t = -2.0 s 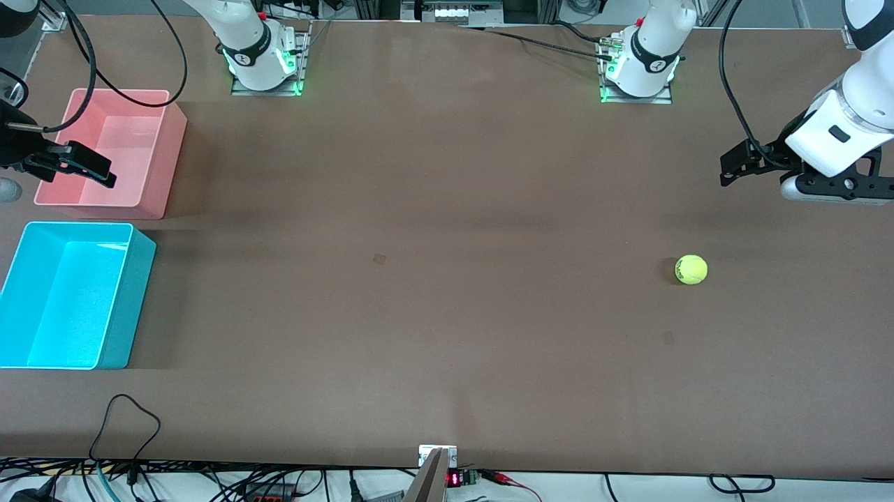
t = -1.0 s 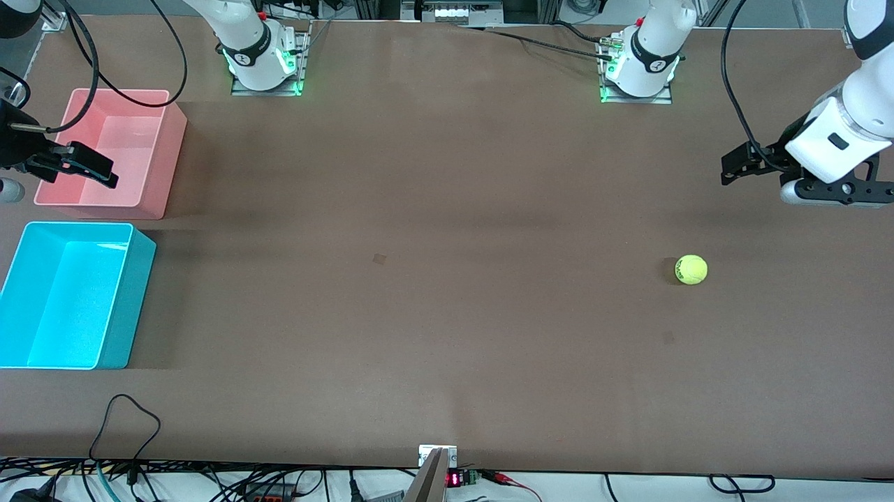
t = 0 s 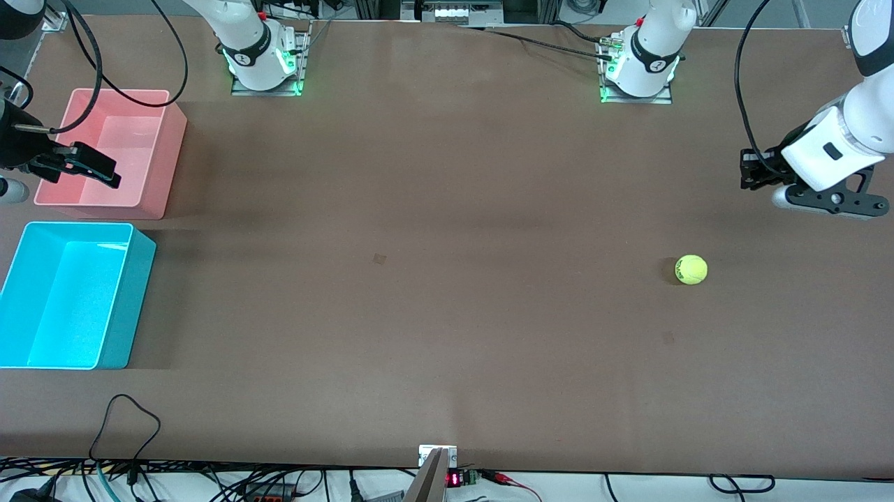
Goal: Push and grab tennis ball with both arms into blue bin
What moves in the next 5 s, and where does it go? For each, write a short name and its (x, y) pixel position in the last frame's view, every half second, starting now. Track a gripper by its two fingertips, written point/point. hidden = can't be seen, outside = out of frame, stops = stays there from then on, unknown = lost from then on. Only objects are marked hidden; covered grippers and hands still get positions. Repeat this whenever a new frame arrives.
yellow tennis ball: (690, 269) (690, 269) (690, 269) (690, 269) (680, 269) (666, 268) (653, 268) (572, 263) (469, 258) (383, 257) (311, 259)
robot's left gripper: (742, 183)/(753, 185) (733, 168)/(736, 169) (767, 185)/(767, 186) (773, 244)/(773, 244) (757, 259)/(757, 259) (734, 266)/(734, 266) (695, 271)/(695, 271) (612, 267)/(612, 267) (632, 266)/(632, 266) (670, 254)/(670, 255) (714, 237)/(716, 246)
robot's right gripper: (60, 178)/(115, 183) (61, 178)/(116, 183) (64, 179)/(119, 183) (65, 179)/(120, 183) (65, 179)/(120, 183) (65, 179)/(120, 183) (66, 179)/(120, 183) (66, 179)/(121, 183) (70, 181)/(125, 184) (96, 183)/(150, 183) (130, 193)/(182, 191)

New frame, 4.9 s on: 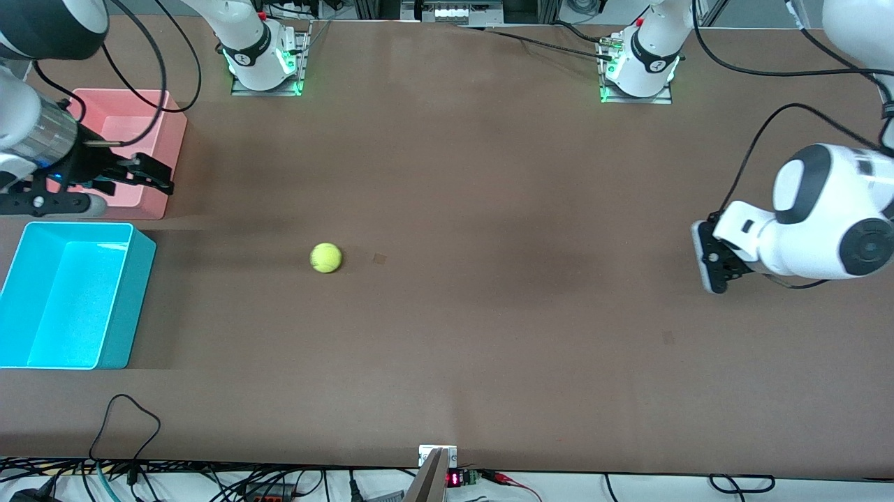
yellow tennis ball: (326, 258) (263, 262) (216, 270) (181, 278) (161, 285) stops
robot's left gripper: (701, 242)/(702, 245) (733, 221)/(744, 252) (751, 193)/(782, 232) (751, 189)/(792, 224) (744, 195)/(798, 214) (752, 199)/(809, 200) (748, 188)/(805, 189) (748, 185)/(805, 187) (742, 184)/(799, 187) stops
robot's right gripper: (118, 191)/(170, 190) (155, 204)/(205, 201) (178, 233)/(224, 231) (180, 250)/(223, 244) (170, 254)/(208, 233) (143, 267)/(171, 233) (136, 290)/(152, 252) (145, 298)/(159, 261) (147, 300)/(161, 265) (148, 304)/(162, 269) (149, 306)/(164, 271)

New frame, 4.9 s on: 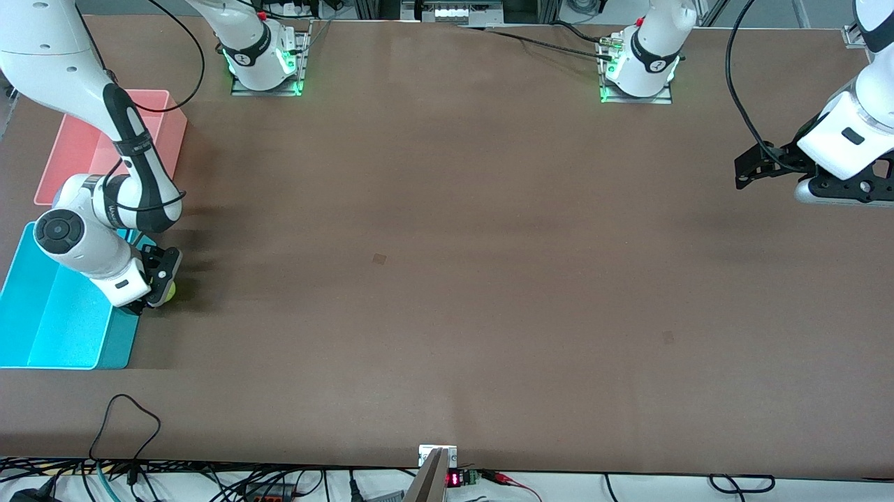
yellow tennis ball: (159, 289) (159, 289) (156, 288) (130, 280) (55, 249) (70, 247) (89, 253) (97, 254) stops
robot's right gripper: (149, 306)/(164, 271) (152, 303)/(164, 276) (151, 304)/(163, 280) (121, 293)/(147, 272) (38, 253)/(73, 244) (58, 252)/(89, 250) (84, 253)/(111, 252) (88, 255)/(114, 254) (62, 264)/(103, 263) (15, 258)/(65, 253) (31, 219)/(87, 205)

